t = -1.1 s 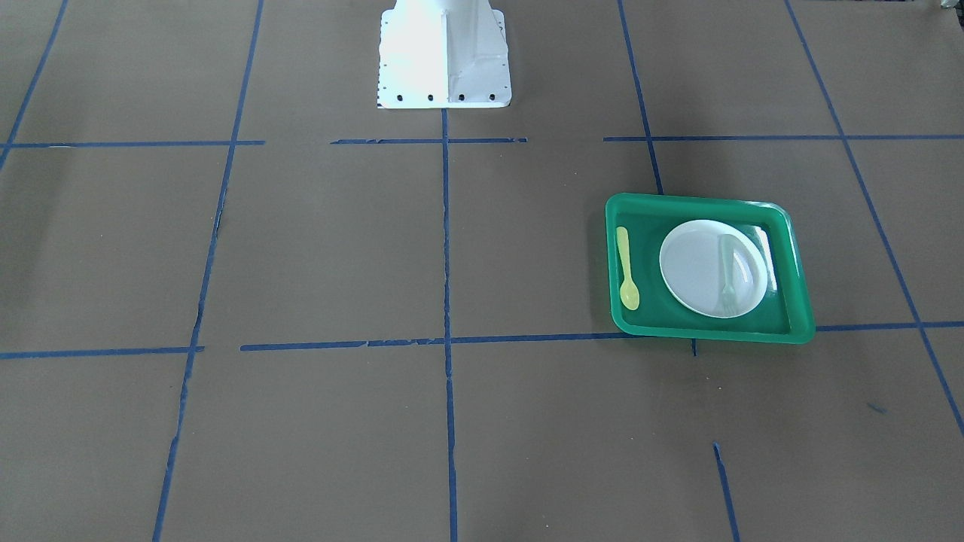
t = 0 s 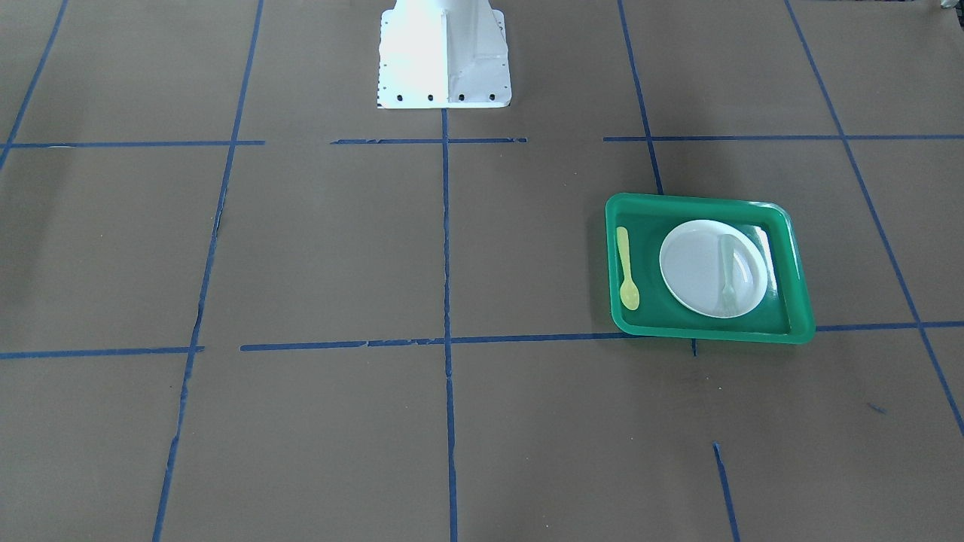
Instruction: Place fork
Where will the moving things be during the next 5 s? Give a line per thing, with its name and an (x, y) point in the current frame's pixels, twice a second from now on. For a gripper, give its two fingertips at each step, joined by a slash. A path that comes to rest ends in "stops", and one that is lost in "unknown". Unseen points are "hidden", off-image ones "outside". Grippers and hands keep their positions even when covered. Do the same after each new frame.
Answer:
black robot gripper: outside (910, 194)/(962, 200) (874, 206)/(927, 213) (802, 229)/(856, 240) (730, 253)/(785, 266) (713, 261)/(761, 273) (711, 264)/(751, 274) (713, 265)/(748, 273) (715, 266)/(745, 273) (717, 265)/(741, 270) (720, 263)/(736, 266)

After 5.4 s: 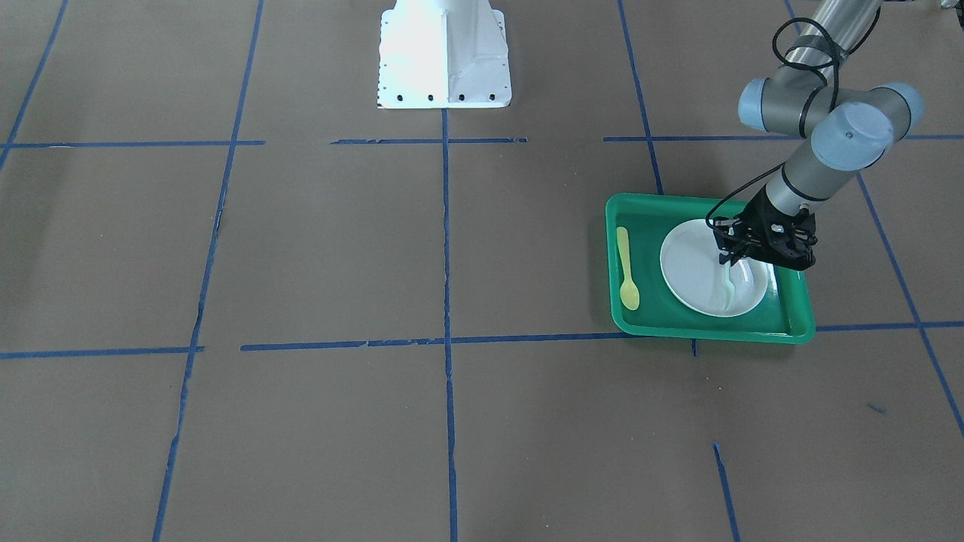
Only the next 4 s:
pale green plastic fork: (728, 274) (740, 265) (758, 263) (783, 269) (783, 275) (774, 279) stops
black robot gripper: (723, 262)/(732, 263) (734, 250)/(743, 251) (751, 246)/(760, 248) (773, 251)/(782, 253) (773, 252)/(801, 256) (778, 249)/(830, 256) (828, 245)/(883, 251) outside outside

